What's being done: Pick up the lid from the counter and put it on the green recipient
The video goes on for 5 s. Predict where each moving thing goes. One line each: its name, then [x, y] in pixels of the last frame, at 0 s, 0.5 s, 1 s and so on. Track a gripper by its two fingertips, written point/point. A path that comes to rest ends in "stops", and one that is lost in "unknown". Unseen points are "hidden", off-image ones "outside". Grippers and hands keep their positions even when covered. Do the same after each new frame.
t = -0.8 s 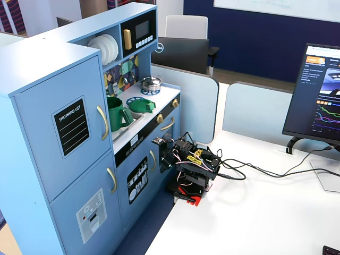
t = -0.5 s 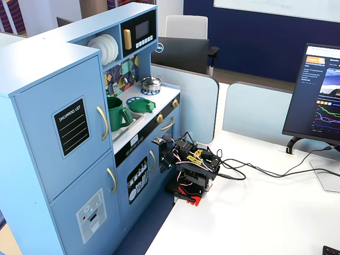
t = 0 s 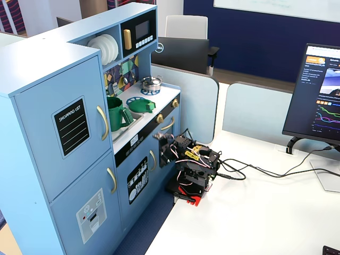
green lid: [141, 106] [141, 106] [141, 106] [141, 106] [141, 106] [141, 104] [137, 97] [124, 89] [115, 92] [112, 95] [111, 97]
black gripper: [160, 167]/[161, 166] [148, 125]/[150, 124] [145, 112]/[148, 111] [144, 108]/[150, 106] [142, 107]/[156, 102] [144, 105]/[153, 102] [143, 98]/[150, 95] [132, 90]/[140, 87] [122, 92]/[130, 87] [120, 94]/[128, 89] [119, 96]/[126, 91]

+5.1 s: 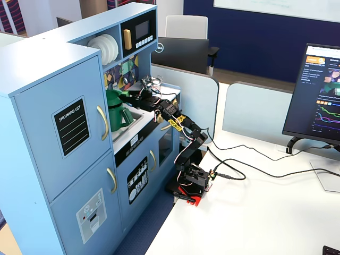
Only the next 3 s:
black gripper: [118, 96]/[126, 91] [118, 100]/[125, 96] [115, 101]/[125, 92] [149, 127]/[155, 123] [155, 172]/[157, 170] [160, 174]/[162, 173] [160, 174]/[162, 173]

